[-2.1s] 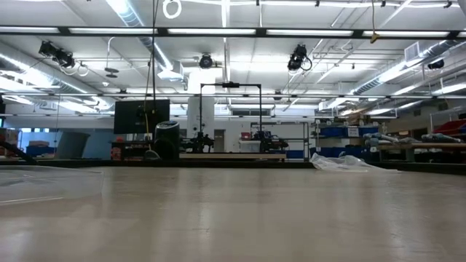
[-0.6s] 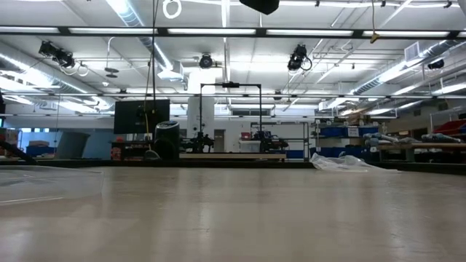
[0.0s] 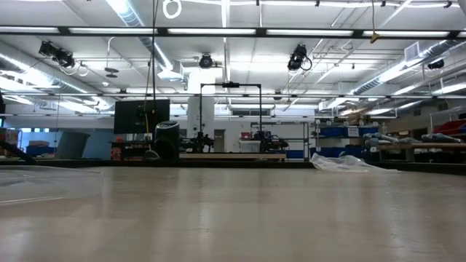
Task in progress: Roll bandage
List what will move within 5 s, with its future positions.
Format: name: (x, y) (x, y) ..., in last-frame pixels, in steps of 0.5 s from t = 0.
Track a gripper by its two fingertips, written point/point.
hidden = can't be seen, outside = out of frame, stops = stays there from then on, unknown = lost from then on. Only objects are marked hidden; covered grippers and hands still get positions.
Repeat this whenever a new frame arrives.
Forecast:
robot's left gripper: outside outside outside outside outside outside outside outside outside outside (190, 15)/(190, 15)
robot's right gripper: outside (221, 11)/(221, 11) (192, 27)/(192, 27) (198, 11)/(198, 11) outside outside outside outside outside outside outside

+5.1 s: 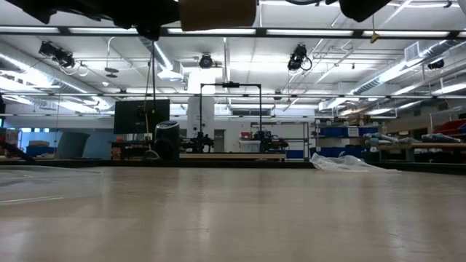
tan elastic bandage: (217, 10) hidden hidden hidden (232, 1) hidden hidden hidden hidden hidden hidden
robot's left gripper: (187, 12)/(187, 12) outside outside outside outside outside outside outside outside outside outside
robot's right gripper: outside outside outside outside outside/(216, 7) outside outside outside outside/(251, 2) outside outside

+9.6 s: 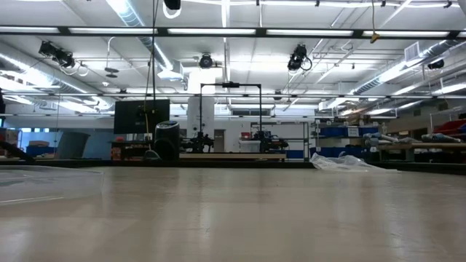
tan elastic bandage: hidden (239, 1) (225, 2) (213, 3) (211, 3) (208, 8) (229, 3) (236, 4) (220, 19) (190, 42) (187, 83)
robot's left gripper: outside outside outside outside outside outside outside outside outside (174, 17)/(174, 16) (156, 89)/(156, 89)
robot's right gripper: outside outside (212, 7)/(213, 7) outside outside outside outside outside outside outside outside

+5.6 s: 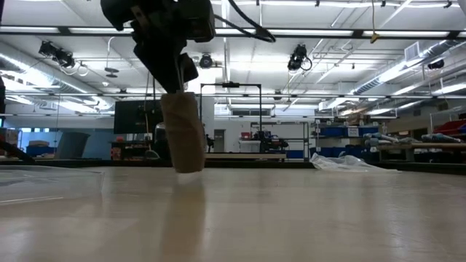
tan elastic bandage: (183, 132) (173, 136) (169, 138) (174, 136) (189, 130) (194, 129) (196, 128) (196, 131) (196, 137) (197, 140) (199, 139)
robot's left gripper: (179, 103)/(178, 102) (173, 107)/(169, 103) (174, 107)/(169, 102) (173, 105)/(169, 102) (188, 95)/(187, 94) (194, 92)/(193, 91) (196, 91)/(195, 90) (219, 59)/(214, 51) (202, 96)/(196, 91) (216, 48)/(212, 42) (206, 83)/(202, 80)
robot's right gripper: outside outside outside outside/(262, 7) (215, 91)/(224, 112) (184, 104)/(200, 121) (187, 114)/(189, 115) (187, 115)/(189, 117) (183, 117)/(196, 127) (183, 100)/(195, 112) (214, 81)/(222, 91)

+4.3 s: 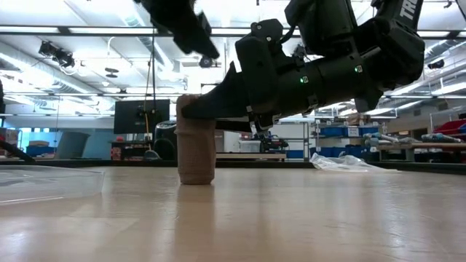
crumpled clear plastic bag: (348, 164) (348, 164) (348, 164) (348, 164) (348, 164) (340, 161) (291, 126) (248, 111) (255, 161) (256, 167) (256, 167)
robot's left gripper: (217, 58)/(212, 52) (206, 84)/(202, 80) (219, 72)/(217, 68) (219, 33)/(216, 27) (210, 46)/(206, 42) (200, 53)/(196, 49) (190, 32)/(187, 26) (204, 23)/(201, 14) (187, 55)/(185, 53) (184, 74)/(183, 70) (186, 72)/(186, 69)
robot's right gripper: (182, 115)/(195, 124) (201, 98)/(209, 108) (258, 86)/(266, 90) (338, 128)/(335, 121) (351, 165)/(347, 156) (340, 165)/(340, 165) (298, 111)/(298, 111) (240, 28)/(240, 28) (257, 55)/(257, 55) (301, 127)/(310, 138) (286, 162)/(297, 173)

